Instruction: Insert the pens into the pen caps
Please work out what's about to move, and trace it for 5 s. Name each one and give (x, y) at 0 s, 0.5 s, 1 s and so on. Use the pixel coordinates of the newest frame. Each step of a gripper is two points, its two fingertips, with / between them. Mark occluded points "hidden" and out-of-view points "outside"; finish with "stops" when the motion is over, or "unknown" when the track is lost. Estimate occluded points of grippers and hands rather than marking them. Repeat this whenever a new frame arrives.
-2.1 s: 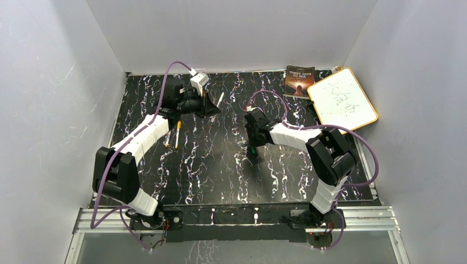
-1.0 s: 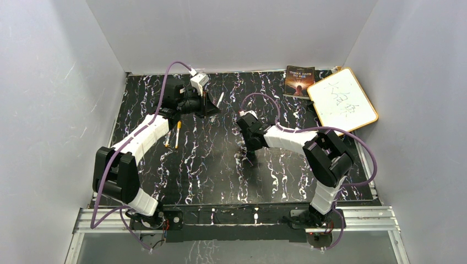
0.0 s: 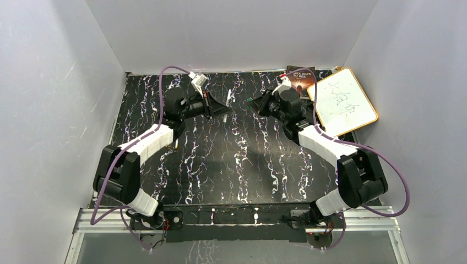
white pen: (227, 106) (232, 106) (236, 109) stops
green pen cap: (250, 100) (247, 83) (244, 80) (241, 82) (241, 83) (241, 83) (241, 82) (242, 84) (243, 87) stops
robot's left gripper: (231, 109)/(232, 109) (237, 108)/(237, 109) (241, 112)/(241, 112) (242, 113)/(242, 113) (242, 111)/(243, 111) (242, 111)/(243, 111) (242, 111)/(243, 111) (243, 113)/(243, 113) (243, 114)/(243, 114) (243, 113)/(243, 114) (243, 109)/(244, 110)
robot's right gripper: (249, 103)/(250, 103) (247, 80)/(247, 81) (244, 79)/(245, 79) (242, 81)/(242, 81) (241, 82)/(241, 82) (241, 81)/(242, 81) (242, 82)/(242, 81) (243, 86)/(244, 85) (243, 86)/(244, 86) (241, 89)/(242, 88) (242, 91)/(242, 91)

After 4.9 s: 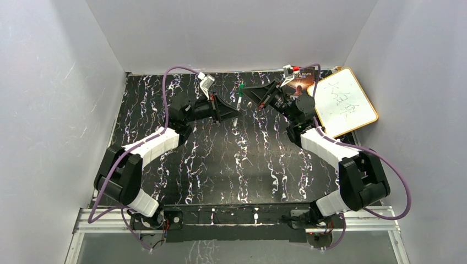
green pen cap: (241, 90) (242, 90) (243, 90) (243, 98) (243, 96) (246, 94) (249, 94) (250, 93) (248, 93) hidden hidden
robot's left gripper: (243, 112)/(243, 113) (245, 108)/(245, 108) (243, 109)/(244, 110) (241, 110)/(241, 110) (242, 111)/(242, 112) (243, 107)/(243, 108) (247, 104)/(247, 104) (250, 103)/(250, 104) (248, 100)/(249, 101) stops

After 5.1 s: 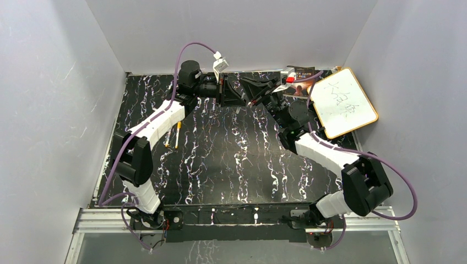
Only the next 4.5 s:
white pen: (242, 103) (243, 104) (233, 96) (225, 101) (207, 116) (188, 132) (182, 137) stops
green pen cap: hidden hidden (231, 82) (225, 88) hidden hidden hidden hidden (184, 127) (184, 127)
robot's left gripper: (246, 100)/(246, 100) (248, 103)/(248, 104) (238, 98)/(238, 98) (228, 103)/(229, 104) (204, 125)/(205, 125) (188, 132)/(189, 133) (183, 139)/(184, 139) (180, 138)/(186, 138) (178, 103)/(196, 103) (190, 101)/(206, 100)
robot's right gripper: (238, 84)/(240, 83) (237, 86)/(239, 85) (225, 100)/(232, 95) (237, 110)/(245, 106) (249, 116)/(257, 115) (245, 126)/(252, 125) (244, 131)/(251, 130) (243, 133)/(249, 132) (243, 133)/(250, 133) (250, 129)/(259, 128)

